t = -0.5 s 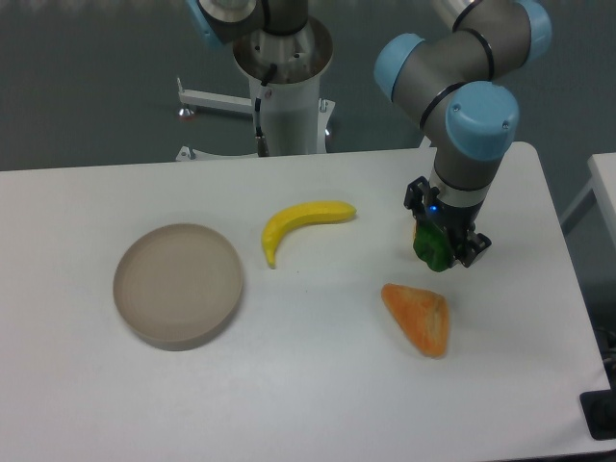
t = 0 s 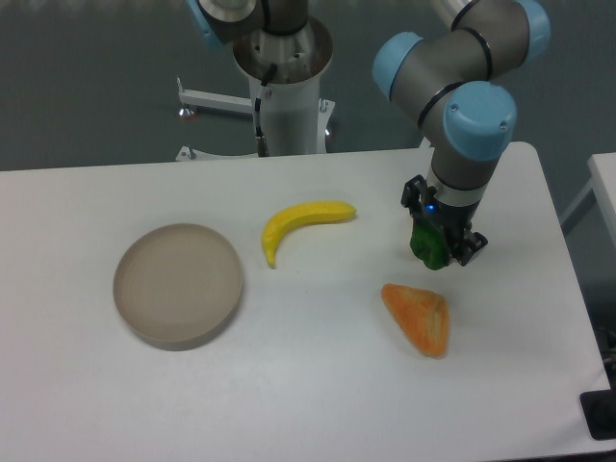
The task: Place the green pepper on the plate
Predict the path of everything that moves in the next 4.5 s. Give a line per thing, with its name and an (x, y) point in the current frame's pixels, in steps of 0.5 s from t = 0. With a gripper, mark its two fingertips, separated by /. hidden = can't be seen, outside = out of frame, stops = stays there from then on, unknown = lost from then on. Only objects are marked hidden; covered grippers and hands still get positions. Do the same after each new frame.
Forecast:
green bell pepper: (432, 244) (347, 248) (262, 253) (204, 267) (188, 279) stops
gripper: (438, 252)/(431, 244) (371, 249)/(365, 241) (255, 264)/(249, 257) (188, 281)/(179, 268) (192, 296)/(162, 258) (261, 297)/(224, 263) (375, 274)/(333, 241) (436, 253)/(400, 216) (448, 251)/(412, 214) (451, 254)/(415, 217)

